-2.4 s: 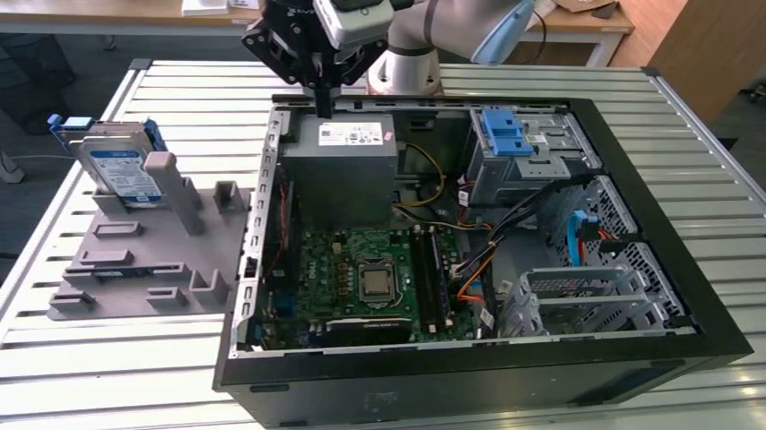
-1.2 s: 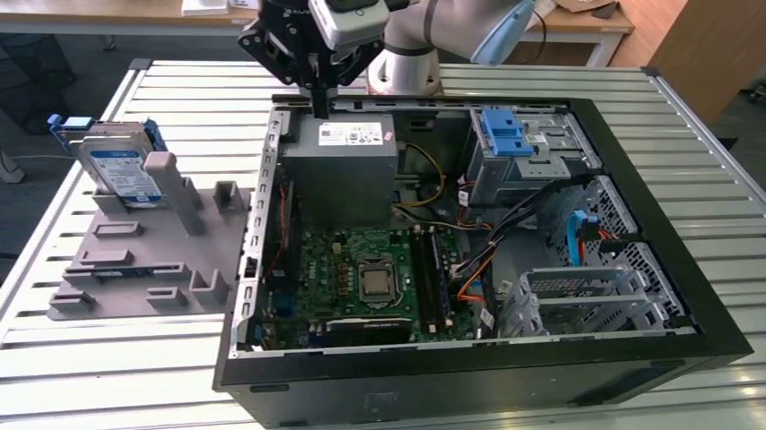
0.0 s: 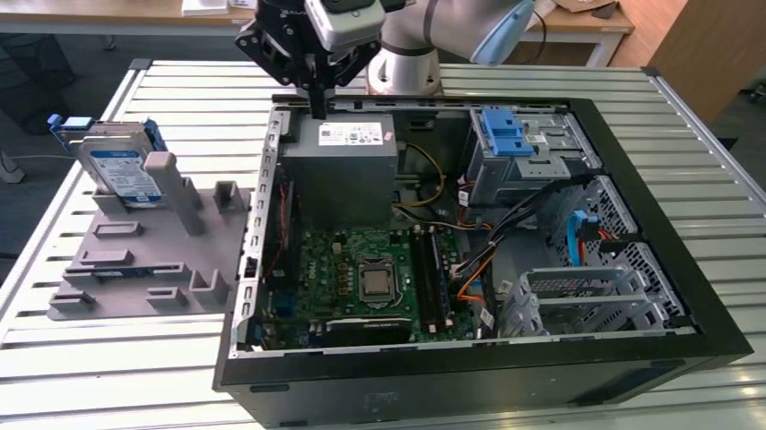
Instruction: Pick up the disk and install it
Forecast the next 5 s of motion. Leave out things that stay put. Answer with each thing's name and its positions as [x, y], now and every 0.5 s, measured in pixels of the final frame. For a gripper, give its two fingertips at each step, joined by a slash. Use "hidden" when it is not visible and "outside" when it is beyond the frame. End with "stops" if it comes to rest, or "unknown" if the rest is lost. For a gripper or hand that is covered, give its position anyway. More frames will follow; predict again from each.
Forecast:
gripper: [322, 116]/[321, 116] [320, 116]/[319, 116] [318, 116]/[317, 116] [316, 116]/[315, 116] [313, 117]/[312, 117] [312, 117]/[312, 117] [312, 117]/[311, 117] [308, 116]/[307, 116] [303, 114]/[303, 114] stops

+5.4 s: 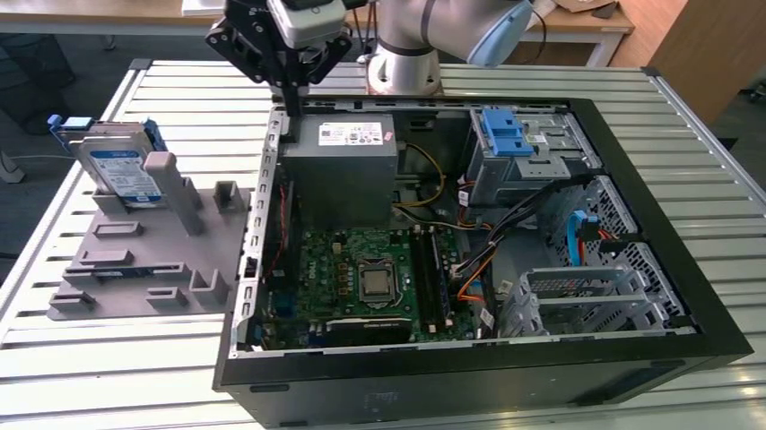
gripper: [298, 114]/[297, 114] [296, 114]/[295, 114] [295, 114]/[295, 114] [294, 114]/[294, 114] [293, 114]/[293, 114] [292, 114]/[291, 114] [289, 114]/[289, 114] [286, 114]/[286, 114] stops

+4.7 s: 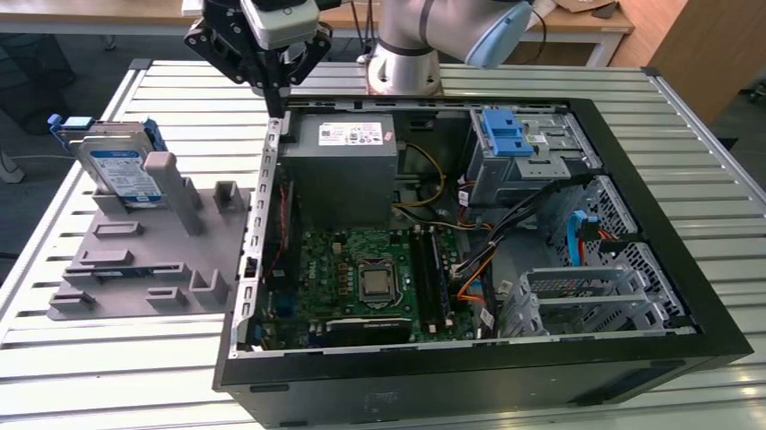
gripper: [281, 115]/[280, 115] [280, 115]/[279, 115] [278, 115]/[278, 115] [273, 115]/[272, 115] [264, 115]/[264, 115] [258, 115]/[257, 115] [253, 115]/[253, 115] [249, 115]/[248, 115] [245, 116]/[244, 116] stops

